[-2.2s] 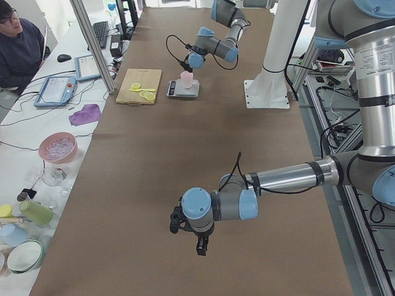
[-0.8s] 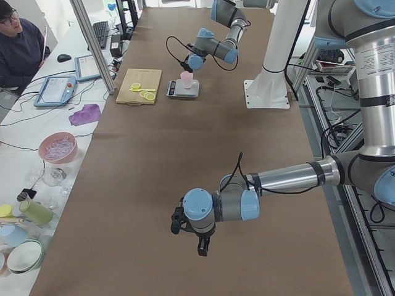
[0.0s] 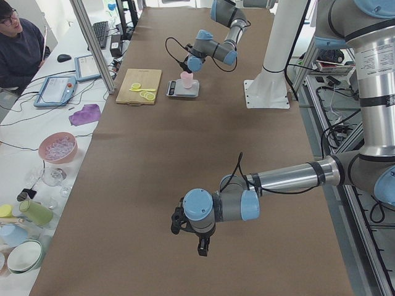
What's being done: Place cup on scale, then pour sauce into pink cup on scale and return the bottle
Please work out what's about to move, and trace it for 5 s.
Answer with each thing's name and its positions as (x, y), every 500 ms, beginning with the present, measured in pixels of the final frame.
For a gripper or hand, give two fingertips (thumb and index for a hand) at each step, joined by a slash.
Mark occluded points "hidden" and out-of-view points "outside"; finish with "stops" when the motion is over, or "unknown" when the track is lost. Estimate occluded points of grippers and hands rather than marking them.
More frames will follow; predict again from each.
clear glass sauce bottle: (185, 66) (185, 66) (185, 66) (185, 66) (185, 66) (185, 66) (185, 66) (185, 64) (186, 57) (187, 50) (187, 44)
robot's right gripper: (204, 58)/(197, 52) (204, 58)/(197, 51) (205, 57)/(198, 50) (205, 57)/(198, 50) (205, 57)/(198, 50) (205, 57)/(198, 50) (205, 57)/(198, 50) (204, 56)/(197, 50) (203, 54)/(196, 47) (203, 51)/(196, 45) (201, 48)/(194, 42)

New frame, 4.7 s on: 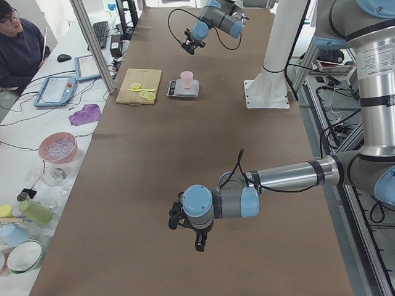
clear glass sauce bottle: (188, 47) (186, 42) (185, 37) (184, 35) (184, 35) (184, 37) (184, 41) stops
robot's left gripper: (202, 244)/(206, 221) (200, 242)/(204, 218) (198, 239)/(202, 216) (195, 237)/(201, 214) (195, 236)/(200, 213) (195, 236)/(201, 213) (196, 236)/(201, 213) (195, 236)/(200, 213) stops
robot's right gripper: (202, 49)/(195, 43) (200, 47)/(193, 41) (197, 44)/(189, 39) (194, 44)/(187, 39) (194, 44)/(186, 40) (196, 45)/(189, 43) (195, 48)/(188, 46) (193, 51)/(187, 50) (196, 51)/(189, 49) (194, 50)/(187, 47) (193, 49)/(187, 47)

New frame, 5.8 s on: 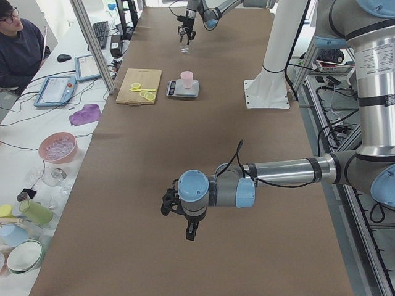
person's hand: (42, 62)/(39, 67) (42, 62)/(39, 67) (42, 62)/(39, 67) (42, 62)/(39, 67) (42, 62)/(39, 67) (42, 62)/(39, 67) (42, 62)/(39, 67) (41, 60)/(39, 64) (40, 57)/(38, 61) (39, 53)/(37, 57) (33, 42)/(34, 46)
robot's right gripper: (194, 50)/(187, 48) (194, 51)/(188, 48) (194, 51)/(187, 49) (194, 52)/(188, 49) (195, 51)/(188, 49) (196, 51)/(187, 48) (196, 50)/(188, 47) (198, 49)/(189, 46) (200, 44)/(192, 41) (198, 32)/(192, 29) (193, 20)/(192, 17)

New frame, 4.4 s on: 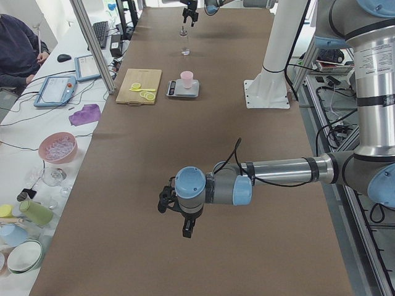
person's hand: (39, 54)/(38, 58) (34, 43)/(34, 47) (28, 32)/(31, 35) (26, 25)/(28, 27) (24, 29)/(24, 31) (22, 33)/(21, 36) (26, 41)/(26, 45) (30, 50)/(32, 55) (33, 56)/(35, 62) (34, 60)/(37, 66) (35, 61)/(38, 67)
robot's left gripper: (189, 232)/(195, 209) (191, 232)/(197, 209) (191, 233)/(197, 210) (192, 233)/(197, 210) (190, 232)/(195, 209) (184, 225)/(190, 202) (184, 213)/(189, 191) (185, 217)/(189, 194) stops
robot's right gripper: (199, 33)/(192, 30) (193, 21)/(192, 18) (195, 15)/(195, 12) (198, 15)/(198, 10) (207, 13)/(206, 7) stops

